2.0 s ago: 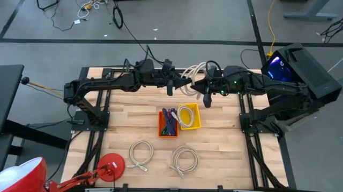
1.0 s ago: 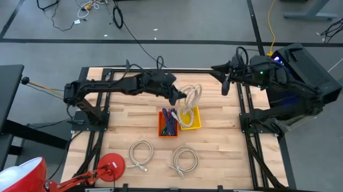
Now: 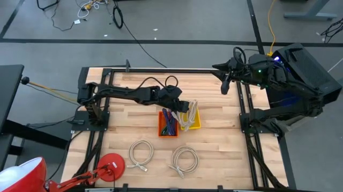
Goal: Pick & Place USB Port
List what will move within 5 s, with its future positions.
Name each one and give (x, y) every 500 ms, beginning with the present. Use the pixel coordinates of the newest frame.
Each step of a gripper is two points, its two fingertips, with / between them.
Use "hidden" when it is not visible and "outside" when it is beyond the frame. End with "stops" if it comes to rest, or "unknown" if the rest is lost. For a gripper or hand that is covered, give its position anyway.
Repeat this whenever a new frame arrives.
coiled white USB cable: (141, 154) (141, 154) (141, 154) (141, 154) (141, 154) (141, 154) (141, 154) (141, 154) (139, 154) (144, 137) (156, 105)
robot's left gripper: (188, 108)/(189, 109) (186, 109)/(187, 109) (185, 106)/(188, 107) (181, 97)/(185, 98) (136, 114)/(136, 118) (127, 133)/(128, 138) (142, 137)/(142, 142) (141, 140)/(142, 145) (142, 143)/(142, 143) (139, 132)/(139, 133) (148, 86)/(148, 86)
robot's right gripper: (210, 71)/(212, 66) (210, 71)/(212, 66) (210, 71)/(212, 67) (210, 73)/(212, 68) (211, 72)/(213, 68) (209, 73)/(211, 69) (206, 75)/(208, 71) (204, 75)/(206, 71) (204, 75)/(206, 71) (205, 75)/(207, 70) (187, 92)/(187, 88)

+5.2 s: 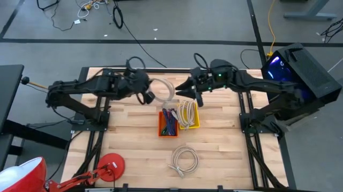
coiled white USB cable: (162, 91) (164, 90) (165, 90) (167, 89) (168, 85) (176, 82) (195, 87) (204, 102) (199, 112) (197, 114) (195, 115)
robot's left gripper: (151, 80)/(152, 81) (155, 82)/(155, 82) (155, 80)/(156, 80) (158, 78)/(159, 79) (158, 77)/(160, 79) (156, 77)/(157, 79) (152, 75)/(154, 77) stops
robot's right gripper: (176, 94)/(176, 90) (175, 91)/(175, 87) (176, 88)/(176, 85) (175, 91)/(175, 89) (177, 87)/(177, 86) (184, 81)/(184, 81) (202, 84)/(202, 83) (217, 102)/(217, 102) (205, 112)/(205, 112) (211, 111)/(211, 111) (209, 113)/(209, 113)

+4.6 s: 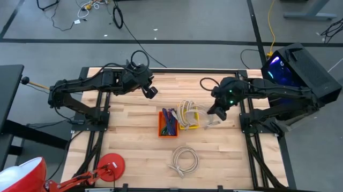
coiled white USB cable: (197, 115) (195, 115) (194, 114) (194, 113) (193, 111) (193, 112) (193, 112) (192, 113) (191, 113) (189, 114) (188, 116)
robot's right gripper: (208, 113)/(208, 112) (205, 111)/(205, 111) (205, 109)/(205, 109) (209, 110)/(210, 110) (202, 109)/(202, 109) (204, 110)/(204, 110) (202, 111)/(202, 111) (200, 112)/(200, 112) (200, 112)/(200, 111) (197, 112)/(198, 112) (188, 111)/(189, 111)

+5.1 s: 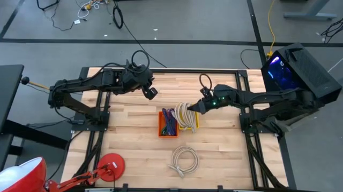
robot's left gripper: (153, 77)/(154, 78) (152, 77)/(153, 79) (154, 83)/(155, 85) (156, 114)/(157, 115) (164, 145)/(165, 146) (177, 158)/(178, 159) (175, 160)/(176, 161) (176, 154)/(180, 156) (177, 161)/(177, 161) (179, 161)/(180, 162) (177, 159)/(181, 161)
robot's right gripper: (187, 109)/(188, 108) (194, 121)/(194, 121) (207, 141)/(207, 140) (207, 140)/(208, 138) (206, 127)/(207, 125) (209, 115)/(209, 113) (212, 115)/(212, 113) stops

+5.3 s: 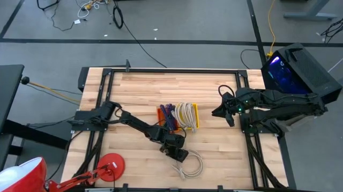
coiled white USB cable: (188, 115) (188, 115) (188, 115) (188, 115) (190, 115) (192, 115) stops
coiled beige USB cable: (189, 164) (191, 167) (191, 165) (192, 156) (191, 142) (190, 129) (188, 116) (185, 109) (183, 110) (184, 107) (185, 105)
robot's left gripper: (177, 160)/(181, 162) (181, 163)/(181, 163) (181, 159)/(181, 160) (184, 151)/(185, 151) (184, 130)/(185, 131) (177, 120)/(178, 121) (176, 107)/(176, 108) (176, 103)/(176, 103) (171, 103)/(171, 103) (174, 100)/(174, 101) (178, 100)/(178, 101)
robot's right gripper: (212, 115)/(212, 113) (212, 115)/(212, 113) (212, 114)/(212, 112) (216, 115)/(216, 113) (214, 115)/(215, 113) (209, 113)/(209, 111) (203, 114)/(203, 112) (195, 115)/(195, 113) (198, 106)/(198, 105) (197, 105)/(197, 104) (195, 105)/(194, 104)

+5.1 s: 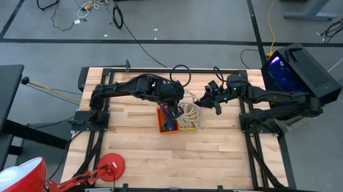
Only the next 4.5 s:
coiled beige USB cable: (185, 104) (188, 101) (190, 99) (193, 95) (197, 88) (200, 82) (200, 89) (199, 97) (196, 104) (191, 111)
robot's left gripper: (178, 100)/(178, 101) (178, 98)/(179, 99) (166, 90)/(167, 91) (168, 86)/(169, 87) (168, 83)/(168, 84) (168, 83)/(168, 84) (167, 80)/(167, 81) (166, 77)/(166, 78) (168, 76)/(169, 77) (169, 76)/(169, 77)
robot's right gripper: (194, 104)/(194, 104) (196, 96)/(196, 96) (200, 96)/(200, 96) (201, 97)/(201, 97) (205, 96)/(205, 96) (207, 94)/(207, 94) (208, 96)/(208, 96) (213, 106)/(213, 106) (209, 110)/(209, 110) (203, 117)/(202, 116)

